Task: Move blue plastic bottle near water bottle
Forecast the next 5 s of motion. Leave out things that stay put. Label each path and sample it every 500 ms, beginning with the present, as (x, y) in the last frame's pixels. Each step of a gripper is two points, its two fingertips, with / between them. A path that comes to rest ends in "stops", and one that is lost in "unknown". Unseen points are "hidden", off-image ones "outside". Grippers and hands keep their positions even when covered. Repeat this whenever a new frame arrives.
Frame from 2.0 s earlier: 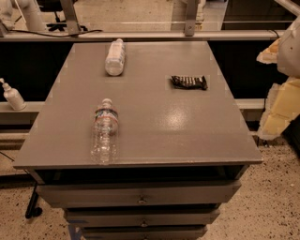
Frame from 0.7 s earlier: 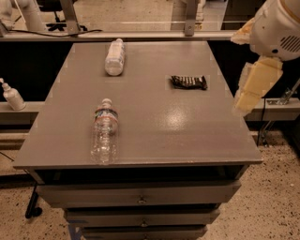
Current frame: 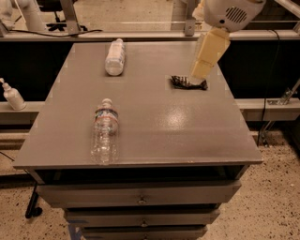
robot gripper: (195, 82)/(194, 15) (187, 79)/(192, 17) (165, 71)/(187, 22) (141, 66)/(172, 25) (121, 56)/(153, 25) (121, 55)/(153, 25) (111, 49)/(144, 23) (94, 53)/(125, 30) (90, 56)/(119, 37) (93, 59)/(118, 45) (96, 62)/(117, 53)

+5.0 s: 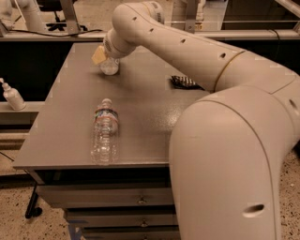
blue-labeled plastic bottle: (111, 58) (113, 58) (116, 58) (127, 52) (132, 53) (133, 59) (137, 65) (142, 72) (146, 82) (141, 96) (135, 104)
robot gripper: (96, 62)/(117, 53) (104, 64)/(120, 53) (112, 66)/(123, 53) (123, 59)/(133, 46) (128, 60)/(138, 47) (130, 65)/(139, 53) (134, 71)/(143, 58) (140, 79)/(149, 65) (144, 89)/(153, 76) (142, 103)/(150, 90) (137, 113)/(146, 99)

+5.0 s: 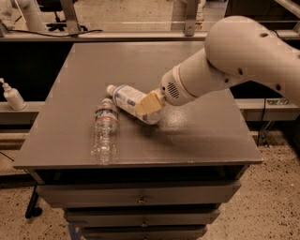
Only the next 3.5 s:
robot gripper: (137, 113)/(146, 99) (134, 115)/(144, 101) (133, 117)/(142, 102) (135, 117)/(145, 102) (129, 121)/(162, 90) (129, 121)/(165, 85) (142, 107)/(180, 70) (160, 92)/(198, 57)

